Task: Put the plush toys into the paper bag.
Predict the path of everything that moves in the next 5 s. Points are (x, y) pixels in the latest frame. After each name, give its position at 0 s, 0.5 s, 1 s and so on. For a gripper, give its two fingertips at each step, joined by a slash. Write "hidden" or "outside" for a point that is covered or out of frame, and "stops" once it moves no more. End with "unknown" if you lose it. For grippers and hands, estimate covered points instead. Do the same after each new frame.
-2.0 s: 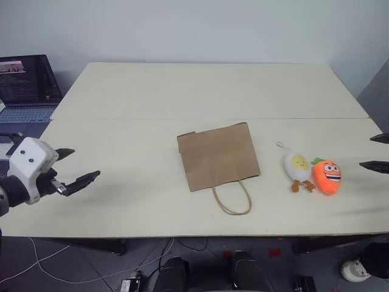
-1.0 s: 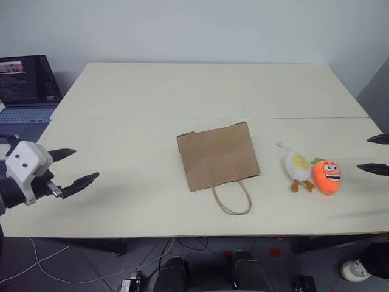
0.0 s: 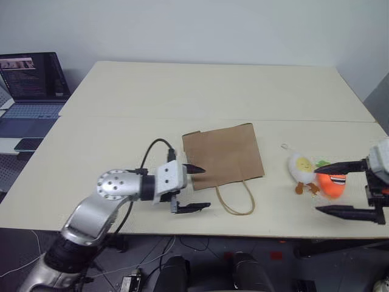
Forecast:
brown paper bag: (221, 158) (221, 158) (221, 158) (221, 155) (221, 141) (223, 140) (224, 141) (222, 137) (218, 134) (219, 136) (222, 138)
left gripper: (205, 171)/(211, 204) (237, 183)/(237, 215) (244, 192)/(243, 216) (244, 192)/(245, 195) (244, 151)/(245, 156) (247, 143)/(248, 146) (250, 138)/(251, 141) (241, 99)/(242, 102) (241, 73)/(242, 76) (248, 98)/(250, 101) (253, 109)/(254, 113)
right gripper: (314, 171)/(315, 208) (303, 190)/(301, 226) (305, 192)/(303, 229) (299, 189)/(292, 224) (258, 178)/(250, 192) (238, 169)/(235, 174) (225, 160)/(222, 164) (223, 155)/(221, 157) (221, 154)/(218, 157) (229, 159)/(226, 162) (263, 164)/(257, 169)

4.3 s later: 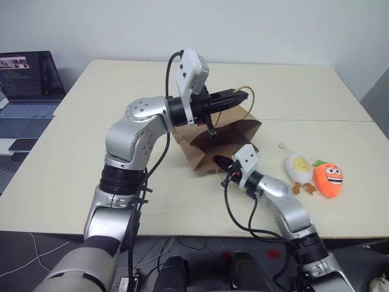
brown paper bag: (218, 136) (220, 138) (223, 140) (226, 141) (225, 140) (224, 140) (223, 141) (223, 142) (221, 140) (220, 137) (221, 143)
fried egg plush toy: (299, 169) (299, 170) (300, 171) (299, 172) (297, 169) (279, 167) (248, 165) (232, 150) hidden hidden (226, 148)
left gripper: (247, 93)/(248, 96) (251, 105)/(252, 108) (255, 117)/(256, 120) (258, 125)/(260, 128) (256, 124)/(257, 126) (255, 122)/(256, 124) (255, 120)/(256, 123) (256, 126)/(257, 128) (255, 127)/(255, 129) (254, 128)/(254, 131) (258, 136)/(259, 139)
right gripper: (216, 156)/(213, 159) (250, 162)/(244, 166) (284, 168)/(275, 173) (310, 173)/(298, 181) (304, 174)/(298, 178) (285, 174)/(282, 177) (253, 172)/(250, 175) (236, 151)/(233, 154) (248, 146)/(238, 152) (260, 141)/(242, 149) (312, 148)/(290, 162)

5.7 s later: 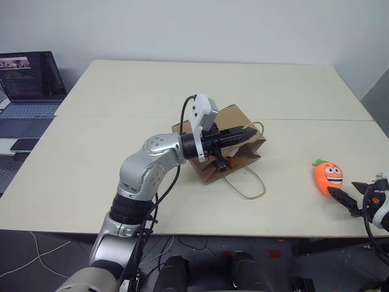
brown paper bag: (221, 143) (220, 143) (220, 142) (219, 142) (219, 142) (216, 134) (239, 138) (263, 141) (273, 148) (258, 141) (252, 142)
fried egg plush toy: (229, 150) (227, 149) (226, 149) (226, 149) hidden hidden hidden (273, 151) (269, 155) (255, 148) (247, 151)
orange carrot plush toy: (328, 178) (305, 178) (282, 178) (249, 174) (225, 161) (216, 149) (229, 150) (243, 152) (250, 151) (233, 144) (228, 148)
left gripper: (256, 130)/(257, 133) (253, 127)/(254, 130) (250, 123)/(251, 127) (250, 122)/(250, 125) (252, 124)/(252, 127) (253, 125)/(254, 128) (253, 124)/(254, 127) (253, 123)/(254, 126) (254, 121)/(255, 124) (252, 112)/(253, 115) (261, 117)/(263, 120)
right gripper: (351, 182)/(328, 188) (323, 182)/(306, 189) (295, 182)/(284, 189) (259, 179)/(253, 186) (230, 162)/(225, 168) (217, 150)/(213, 155) (231, 147)/(222, 159) (246, 145)/(231, 163) (251, 141)/(237, 160) (235, 136)/(222, 157) (233, 142)/(227, 174)

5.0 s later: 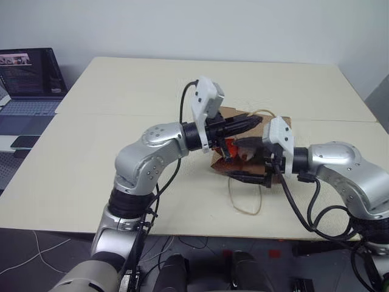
brown paper bag: (252, 142) (253, 144) (255, 141) (255, 141) (249, 138) (242, 136) (249, 131) (252, 131) stops
fried egg plush toy: (247, 151) (265, 151) (261, 145) (261, 145) hidden hidden hidden hidden hidden hidden hidden
orange carrot plush toy: (228, 148) (231, 147) (230, 141) (230, 141) (227, 143) (224, 147) (232, 140) (237, 140) stops
left gripper: (261, 117)/(263, 120) (263, 109)/(264, 112) (266, 93)/(267, 96) (266, 92)/(267, 94) (260, 85)/(261, 88) (255, 78)/(255, 81) (250, 88)/(250, 91) (233, 72)/(246, 91) (203, 96)/(217, 112) (204, 110)/(217, 126) (210, 115)/(221, 133)
right gripper: (233, 142)/(227, 174) (284, 145)/(275, 173) (295, 186)/(282, 201) (263, 184)/(259, 188) (264, 157)/(262, 159) (277, 118)/(275, 121) (275, 108)/(272, 110) (287, 93)/(283, 95) (294, 122)/(283, 146) (292, 132)/(280, 162) (290, 132)/(278, 163)

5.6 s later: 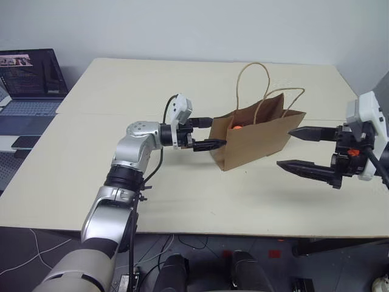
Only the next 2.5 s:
brown paper bag: (253, 131) (256, 132) (257, 134) (257, 138) (249, 144) (248, 145)
left gripper: (217, 120)/(227, 142) (227, 122)/(240, 140) (230, 127)/(240, 137) (232, 130)/(234, 133) (223, 131)/(226, 138) (219, 130)/(225, 144)
right gripper: (288, 133)/(277, 163) (291, 133)/(278, 162) (296, 130)/(282, 159) (305, 133)/(290, 163) (317, 142)/(305, 174) (315, 144)/(304, 176)

